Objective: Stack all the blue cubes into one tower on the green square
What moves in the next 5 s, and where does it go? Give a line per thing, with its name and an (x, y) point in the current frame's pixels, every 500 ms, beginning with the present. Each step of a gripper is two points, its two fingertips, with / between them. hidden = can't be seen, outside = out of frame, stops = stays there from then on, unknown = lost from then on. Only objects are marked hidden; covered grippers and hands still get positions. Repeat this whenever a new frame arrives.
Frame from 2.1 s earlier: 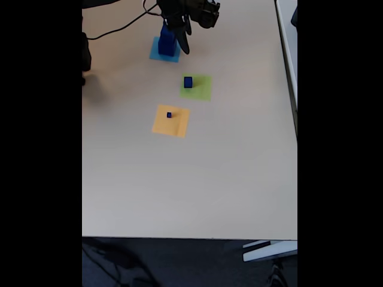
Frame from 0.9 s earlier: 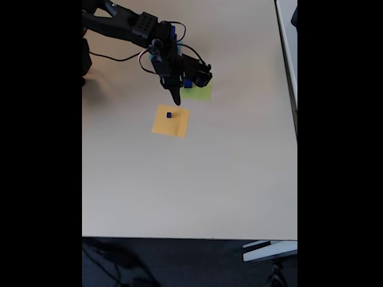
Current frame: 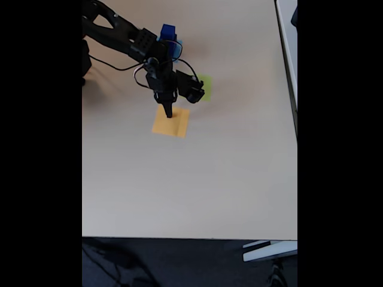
gripper: (172, 105)/(172, 115) (171, 109)/(170, 119) (171, 111)/(170, 118) (171, 110)/(170, 112) (168, 103)/(168, 105) (186, 73)/(186, 75) (189, 67)/(189, 68) (192, 74)/(192, 75) (192, 73)/(192, 74) (191, 77)/(191, 78) (191, 78)/(191, 80)

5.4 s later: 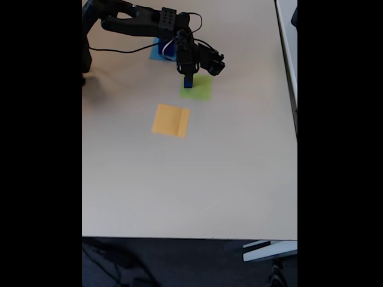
gripper: (192, 78)/(192, 80) (192, 77)/(192, 79) (190, 76)/(190, 78) (189, 77)/(189, 78) (189, 77)/(190, 83) (201, 60)/(202, 70) (197, 22)/(196, 37) (178, 10)/(174, 29) (179, 22)/(174, 39) (175, 19)/(172, 35) (175, 26)/(173, 41)

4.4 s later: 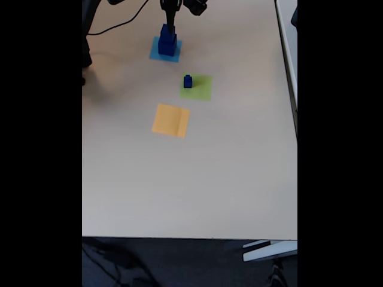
medium blue cube: (168, 33) (168, 33) (168, 33) (168, 33) (171, 33) (177, 50) (177, 74) (176, 92) (174, 101) (172, 108) (172, 113)
gripper: (175, 19)/(172, 35) (175, 25)/(173, 40) (173, 28)/(171, 42) (171, 31)/(169, 39) (172, 32)/(171, 38) (180, 44)/(180, 51) (180, 71)/(180, 79) (178, 88)/(178, 96) (175, 97)/(175, 106) (174, 103)/(173, 111) (174, 107)/(174, 116)

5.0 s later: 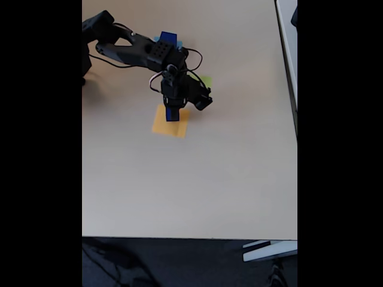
gripper: (174, 107)/(174, 116) (173, 108)/(172, 117) (175, 112)/(174, 120) (175, 111)/(173, 120) (177, 112)/(174, 123) (181, 106)/(180, 120) (188, 98)/(187, 115) (196, 71)/(194, 88) (200, 57)/(199, 71) (198, 66)/(197, 78) (195, 67)/(195, 78)

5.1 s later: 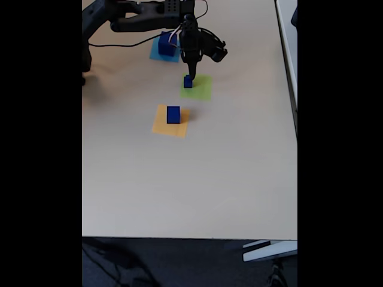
gripper: (193, 66)/(193, 78) (191, 67)/(192, 78) (188, 71)/(189, 81) (188, 72)/(189, 80) (187, 73)/(188, 79) (187, 73)/(188, 79) (187, 74)/(188, 79) (188, 74)/(188, 76) (183, 69)/(183, 70) (180, 55)/(180, 56) (173, 39)/(173, 40)

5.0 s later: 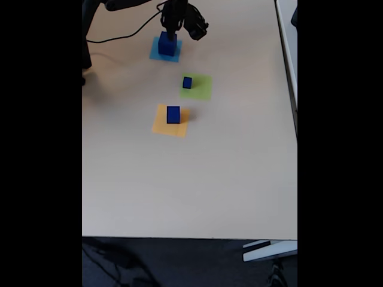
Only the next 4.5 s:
gripper: (173, 39)/(173, 40) (170, 35)/(170, 36) (169, 37)/(168, 38) (169, 37)/(169, 38) (170, 37)/(169, 40) (175, 33)/(173, 39) (199, 33)/(199, 41) (201, 56)/(203, 73) (196, 60)/(196, 80) (189, 67)/(187, 87)

